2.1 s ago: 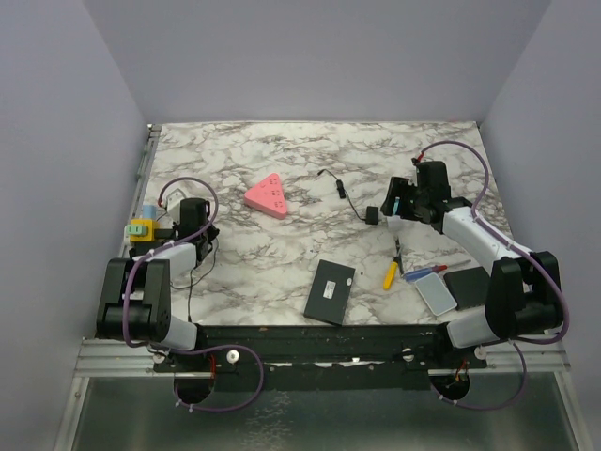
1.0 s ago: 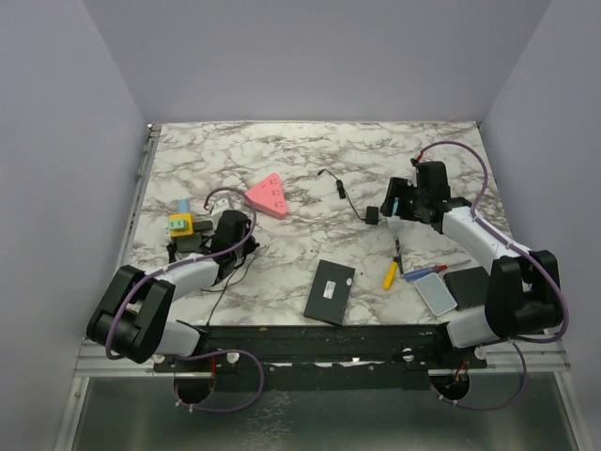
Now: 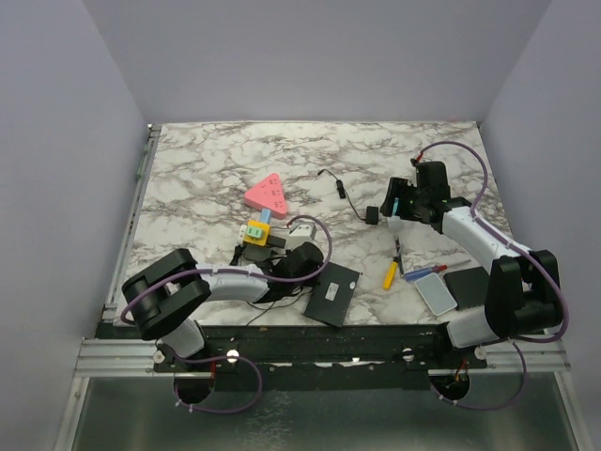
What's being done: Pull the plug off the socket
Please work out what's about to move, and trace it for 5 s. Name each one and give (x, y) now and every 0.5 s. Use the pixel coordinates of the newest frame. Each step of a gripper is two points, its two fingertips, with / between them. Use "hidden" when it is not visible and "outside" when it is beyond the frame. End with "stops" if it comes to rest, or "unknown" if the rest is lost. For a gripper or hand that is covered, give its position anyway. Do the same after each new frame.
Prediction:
yellow cube socket: (256, 233) (255, 234) (254, 234) (254, 234) (254, 234) (254, 234) (254, 234) (279, 229) (307, 229) (313, 231) (313, 231)
light blue plug: (266, 216) (264, 217) (264, 217) (264, 217) (264, 217) (264, 217) (264, 217) (287, 215) (315, 215) (320, 217) (320, 218)
large black power adapter: (256, 253) (256, 254) (255, 255) (255, 255) (255, 255) (255, 255) (255, 255) (271, 252) (298, 254) (305, 257) (305, 257)
small black plug: (276, 241) (274, 242) (274, 242) (274, 242) (274, 242) (274, 242) (274, 242) (291, 245) (316, 248) (321, 251) (321, 251)
robot's left gripper: (318, 271)/(319, 271) (307, 240)/(338, 246) (255, 211)/(288, 215) (233, 220)/(263, 221) (238, 231)/(267, 232) (239, 229)/(268, 231) (245, 229)/(269, 233) (261, 226)/(283, 235) (301, 217)/(317, 234) stops
robot's right gripper: (382, 209)/(404, 213) (381, 207)/(406, 210) (381, 204)/(405, 207) (378, 204)/(402, 207) (377, 206)/(400, 209) (376, 207)/(399, 210) (374, 205)/(397, 208) (364, 203)/(381, 205) (346, 209)/(358, 213) (317, 218)/(331, 219) (308, 220)/(322, 221)

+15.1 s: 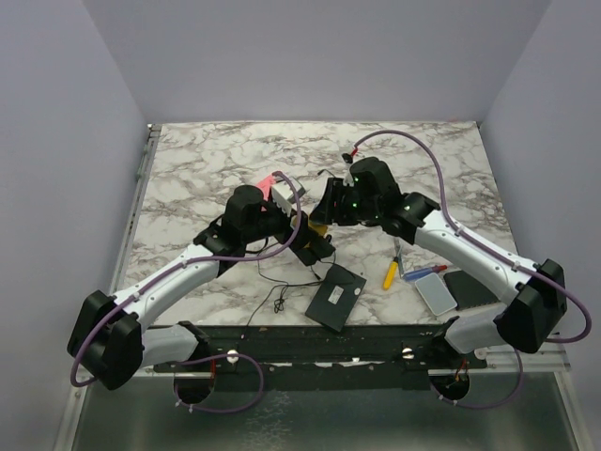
yellow cube socket: (312, 229) (310, 231) (304, 230) (294, 230) (287, 233) stops
light blue plug: (320, 215) (321, 217) (325, 213) (347, 213) (396, 218) (413, 236) (420, 228) (419, 228) (419, 228) (419, 228) hidden
large black power adapter: (307, 255) (303, 257) (297, 256) (289, 255) stops
small black plug: (323, 247) (321, 250) (315, 249) (307, 245) stops
robot's left gripper: (299, 214)/(316, 232) (299, 217)/(316, 234) (287, 220)/(306, 235) (284, 219)/(304, 234) (273, 220)/(294, 228) (273, 224)/(294, 232) (274, 225)/(295, 233) (275, 224)/(296, 232) (273, 220)/(294, 227) (277, 223)/(297, 230) (278, 223)/(297, 230)
robot's right gripper: (314, 215)/(327, 215) (316, 218)/(327, 220) (320, 210)/(329, 213) (331, 210)/(343, 213) (389, 211)/(401, 216) (408, 234)/(421, 240) (410, 228)/(428, 236) (415, 210)/(434, 220) (381, 202)/(397, 205) (325, 224)/(339, 220) (304, 245)/(318, 243)

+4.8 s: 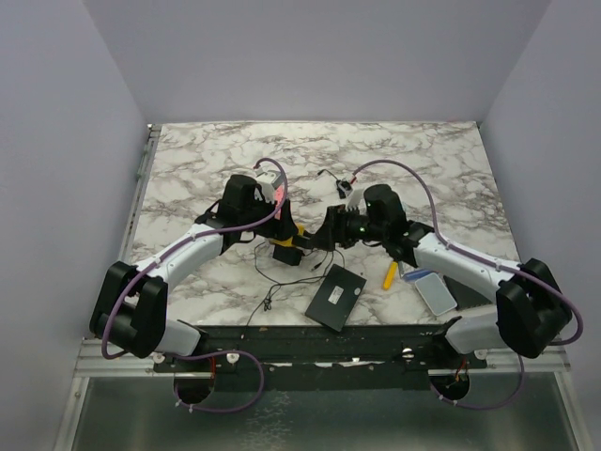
robot's right gripper: (308, 242)/(322, 238) (303, 247)/(318, 245) (299, 237)/(314, 233) (293, 243)/(308, 239) (296, 239)/(306, 237) stops

